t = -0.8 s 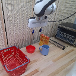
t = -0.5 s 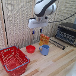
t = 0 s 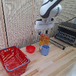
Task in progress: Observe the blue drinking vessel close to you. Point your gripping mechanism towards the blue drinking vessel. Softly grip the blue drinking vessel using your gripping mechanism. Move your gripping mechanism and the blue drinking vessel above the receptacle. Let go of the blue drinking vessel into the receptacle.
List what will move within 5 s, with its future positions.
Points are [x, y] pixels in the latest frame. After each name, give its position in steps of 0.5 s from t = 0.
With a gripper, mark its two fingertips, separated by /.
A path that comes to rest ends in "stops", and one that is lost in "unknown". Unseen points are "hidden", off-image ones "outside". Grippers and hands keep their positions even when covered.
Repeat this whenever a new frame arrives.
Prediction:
blue mug: [45, 50] [45, 50] [45, 50] [45, 50] [45, 50] [45, 50] [46, 49] [45, 46] [44, 38] [37, 33] [29, 33]
gripper: [46, 33]/[40, 34] [51, 38]/[45, 39] [54, 44]/[47, 44] [54, 49]/[47, 50] [53, 49]/[47, 49] [53, 49]/[47, 49] [51, 49]/[49, 49] [51, 45]/[50, 45] [48, 37]/[47, 37] [41, 33]/[40, 33] [33, 33]/[33, 33]

